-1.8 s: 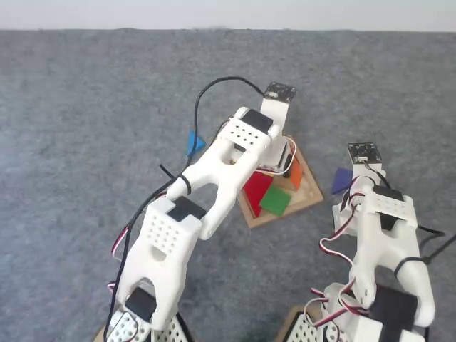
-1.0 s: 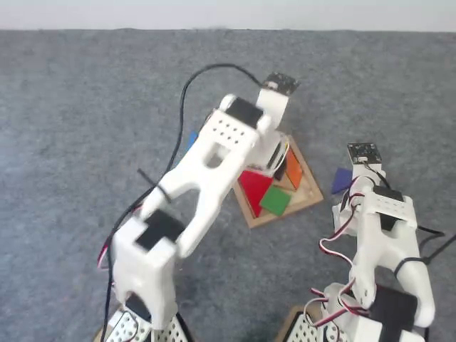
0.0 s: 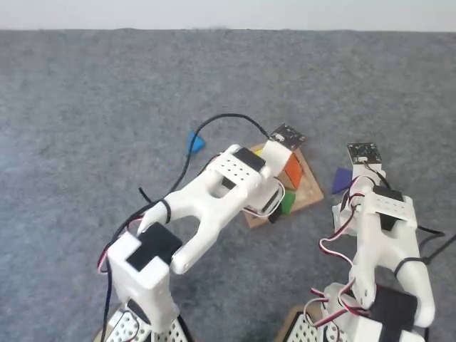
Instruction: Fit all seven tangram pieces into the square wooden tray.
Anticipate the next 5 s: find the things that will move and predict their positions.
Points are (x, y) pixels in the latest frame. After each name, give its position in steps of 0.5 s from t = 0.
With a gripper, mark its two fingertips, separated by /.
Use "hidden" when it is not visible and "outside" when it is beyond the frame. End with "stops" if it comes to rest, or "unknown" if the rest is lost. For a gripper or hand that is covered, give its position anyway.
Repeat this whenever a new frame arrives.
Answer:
green square piece: (280, 199) (283, 197) (284, 197) (284, 192) (284, 189) (284, 189) (279, 194) (279, 194) (277, 194) (277, 194) (275, 191)
left gripper: (262, 215)/(272, 222) (271, 201)/(280, 208) (270, 204)/(279, 212) (268, 193)/(277, 200) (274, 184)/(283, 190) (293, 182)/(303, 188) (287, 194)/(296, 201) (271, 179)/(281, 185) (281, 194)/(291, 200) (281, 200)/(291, 207) (278, 175)/(288, 182)

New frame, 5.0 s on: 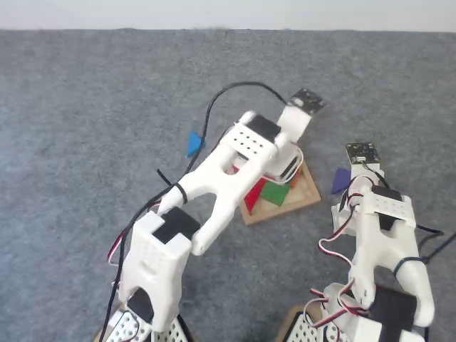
purple triangle piece: (346, 179) (346, 179) (346, 179) (346, 179) (346, 179) (350, 182) (369, 195) (369, 195) (369, 195) (364, 195) (341, 193)
left gripper: (278, 175)/(288, 182) (189, 124)/(202, 127) (183, 143)/(196, 145) (183, 143)/(196, 144) (174, 141)/(187, 141) (172, 142)/(185, 142) (173, 143)/(185, 143) (173, 147)/(186, 148) stops
right gripper: (347, 207)/(361, 208) (347, 207)/(361, 208) (351, 203)/(364, 204) (361, 183)/(377, 182) (344, 170)/(366, 161) (355, 177)/(376, 174) (406, 193)/(428, 190) (370, 175)/(389, 163) (366, 201)/(381, 184) (360, 205)/(374, 188) (332, 198)/(350, 188)

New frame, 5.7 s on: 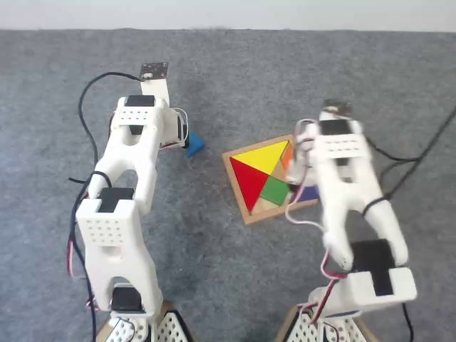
purple triangle piece: (309, 190) (301, 195) (301, 190) (302, 194) (303, 196) (302, 195) (301, 193) (302, 192) (302, 192) (299, 189) (299, 188)
left gripper: (173, 147)/(186, 148) (162, 148)/(175, 147) (162, 148)/(176, 148) (162, 148)/(176, 148) (162, 148)/(176, 148) (162, 148)/(176, 148) (162, 148)/(176, 148) (162, 148)/(176, 148) (162, 148)/(176, 148) (163, 148)/(177, 148) (172, 147)/(187, 148)
right gripper: (293, 187)/(318, 187) (285, 191)/(312, 201) (284, 190)/(312, 192) (287, 189)/(313, 192) (294, 188)/(318, 191) (296, 184)/(317, 186) (296, 175)/(316, 177) (306, 168)/(324, 170) (305, 194)/(321, 195) (309, 192)/(324, 193) (337, 196)/(351, 198)

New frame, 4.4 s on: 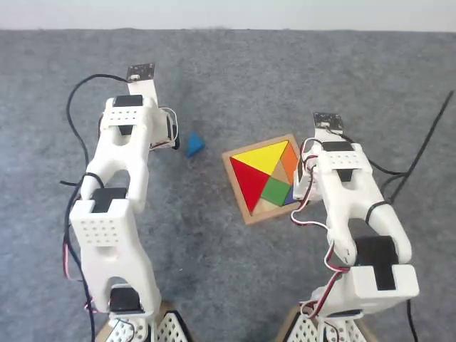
blue triangle piece: (195, 144) (195, 144) hidden hidden hidden (174, 134) (171, 138) (172, 136) (173, 134) (172, 131) (169, 130)
left gripper: (162, 148)/(176, 148) (166, 145)/(180, 145) (198, 153)/(217, 157) (187, 142)/(207, 145) (179, 132)/(198, 134) (172, 130)/(193, 131) (164, 137)/(185, 137) (165, 136)/(186, 134) (165, 135)/(186, 130) (162, 132)/(180, 129) (156, 127)/(172, 127)
right gripper: (304, 192)/(318, 193) (333, 190)/(348, 192) (352, 220)/(366, 222) stops

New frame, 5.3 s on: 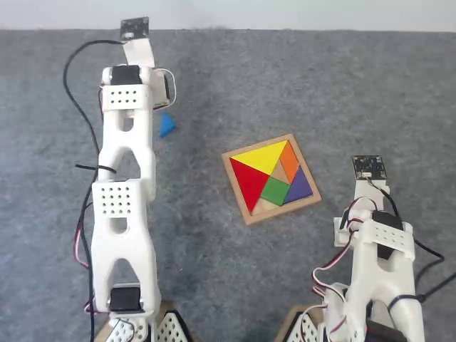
blue triangle piece: (167, 125) (167, 125) (174, 145) (166, 163) (163, 167) (161, 165) (157, 161) (150, 157) (142, 152) (153, 160) (164, 168)
left gripper: (148, 110)/(165, 108) (153, 121)/(170, 120) (163, 148)/(177, 151) (158, 137)/(174, 144) (150, 165)/(171, 168) (149, 169)/(170, 172) (147, 163)/(168, 167) (140, 155)/(163, 160) (133, 148)/(159, 154) (144, 156)/(167, 163) (155, 165)/(174, 172)

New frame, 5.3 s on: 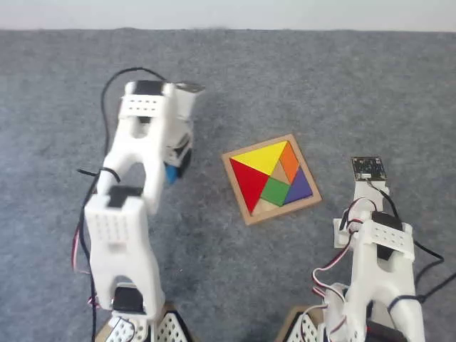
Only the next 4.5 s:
blue triangle piece: (170, 172) hidden hidden hidden hidden (264, 207) stops
left gripper: (162, 170)/(179, 177) (202, 183)/(217, 194) (242, 196)/(256, 210) (258, 202)/(272, 219) (253, 198)/(266, 217) (243, 191)/(254, 205) (239, 186)/(249, 199) (244, 192)/(253, 204) (234, 197)/(244, 207) (212, 192)/(223, 199)

